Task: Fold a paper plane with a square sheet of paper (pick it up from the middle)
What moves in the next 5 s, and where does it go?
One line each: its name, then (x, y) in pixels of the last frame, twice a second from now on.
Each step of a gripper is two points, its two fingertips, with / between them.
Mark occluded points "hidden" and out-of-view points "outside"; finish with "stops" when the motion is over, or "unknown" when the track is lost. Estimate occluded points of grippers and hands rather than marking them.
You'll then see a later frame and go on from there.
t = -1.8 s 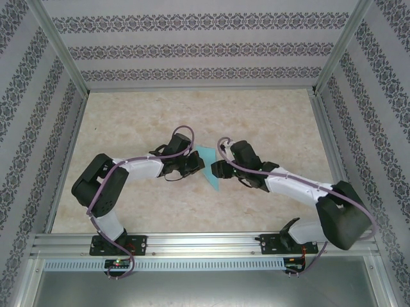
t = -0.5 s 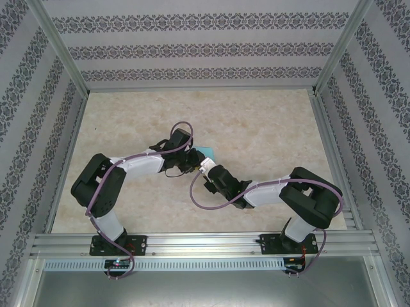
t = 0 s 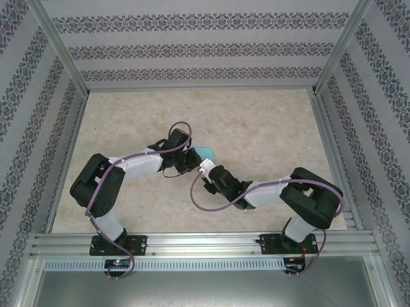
robot's left gripper: (199, 165)/(200, 164) (199, 165)/(200, 164) (183, 157)/(193, 149) (174, 167)/(186, 158) (180, 167)/(191, 159) (191, 167)/(200, 162) (194, 167)/(201, 164) (197, 169)/(202, 167) (200, 168)/(203, 167) stops

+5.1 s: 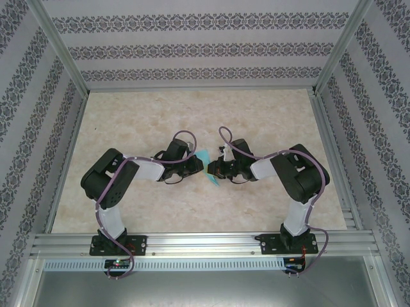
robot's right gripper: (205, 172)/(207, 172) (208, 175)/(210, 176) (210, 178)/(211, 179) (212, 182)/(213, 183) (212, 184)/(214, 184) (212, 184)/(214, 185) (214, 186)/(216, 187) (210, 177)/(213, 178) (207, 180)/(209, 181) (208, 182)/(210, 183) (211, 187)/(213, 187)

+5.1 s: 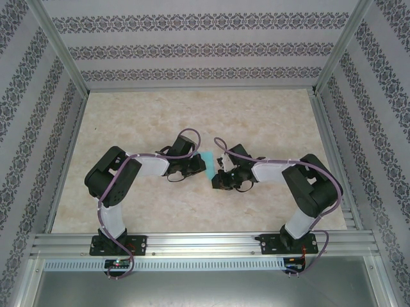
robot's left gripper: (203, 169)/(204, 169) (203, 169)/(204, 169) (204, 169)/(205, 168) (204, 168)/(205, 167) (204, 163)/(206, 163) (204, 163)/(205, 163) (204, 163)/(205, 163) (198, 157)/(200, 157) (197, 156)/(198, 155) (189, 147)/(190, 147) (204, 160)/(206, 160)
robot's right gripper: (212, 188)/(213, 188) (216, 194)/(217, 194) (211, 179)/(213, 179) (210, 182)/(211, 182) stops

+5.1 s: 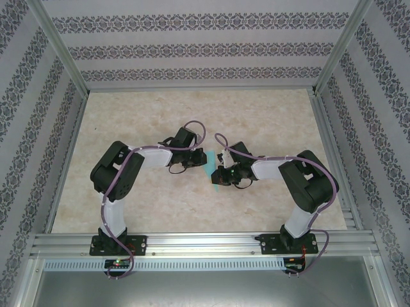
teal folded paper: (209, 165) (209, 165) (209, 165) (211, 167) (214, 169) (215, 170) (215, 170) (215, 170) (222, 165) (229, 160) (227, 166)
robot's left gripper: (204, 162)/(205, 161) (201, 157)/(202, 157) (194, 150)/(195, 150) (184, 141)/(187, 140) (191, 155)/(201, 154) (203, 166)/(219, 163) (206, 170)/(212, 169) (207, 169)/(210, 169) (212, 164)/(212, 164) (221, 159)/(221, 159) (218, 167)/(219, 167)
robot's right gripper: (212, 184)/(212, 184) (212, 184)/(212, 184) (212, 184)/(212, 184) (212, 184)/(216, 185) (224, 155)/(240, 159) (243, 156)/(260, 165) (243, 156)/(260, 165) (243, 157)/(260, 166) (244, 156)/(261, 165) (244, 152)/(258, 160) (229, 165)/(239, 169)

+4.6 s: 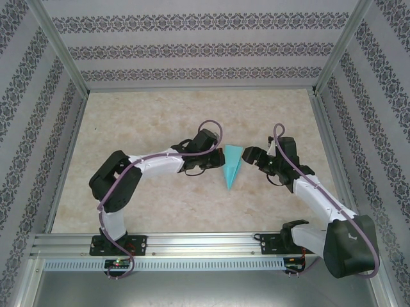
teal folded paper: (232, 163) (225, 167) (222, 169) stops
robot's left gripper: (222, 161)/(223, 161) (217, 168)/(217, 168) (214, 170)/(214, 170) (214, 170)/(214, 170) (213, 169)/(214, 169) (212, 169)/(212, 168) (212, 169)/(212, 169) (212, 169)/(212, 169) (212, 169)/(212, 169) (212, 170)/(213, 169) (197, 164)/(204, 160)
robot's right gripper: (243, 154)/(255, 161) (227, 165)/(236, 169) (219, 165)/(228, 168) (218, 164)/(227, 167) (220, 168)/(230, 171) (222, 170)/(234, 173) (221, 171)/(234, 174) (218, 172)/(228, 176) (216, 177)/(225, 180) (219, 177)/(225, 179) (222, 175)/(226, 176)

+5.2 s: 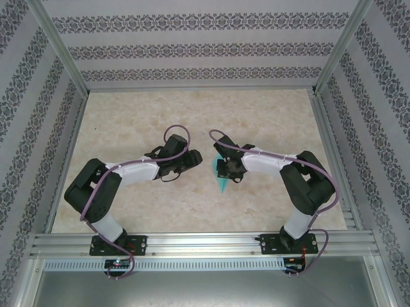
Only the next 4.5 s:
teal folded paper: (222, 168) (219, 164) (218, 162) (217, 162) (216, 158) (213, 147) (211, 141) stops
robot's left gripper: (189, 164)/(199, 159) (177, 169)/(193, 161) (174, 171)/(193, 162) (174, 171)/(193, 162) (168, 172)/(187, 163) (162, 171)/(183, 163) (161, 172)/(182, 163) (141, 158)/(163, 148) (103, 161)/(126, 152) (113, 151)/(135, 147)
robot's right gripper: (222, 175)/(225, 175) (222, 171)/(223, 171) (220, 170)/(222, 169) (217, 168)/(220, 168) (217, 162)/(218, 162) (211, 147)/(213, 147) (210, 148)/(214, 148) (215, 113)/(239, 117) (283, 134)/(307, 142) (279, 135)/(302, 141)

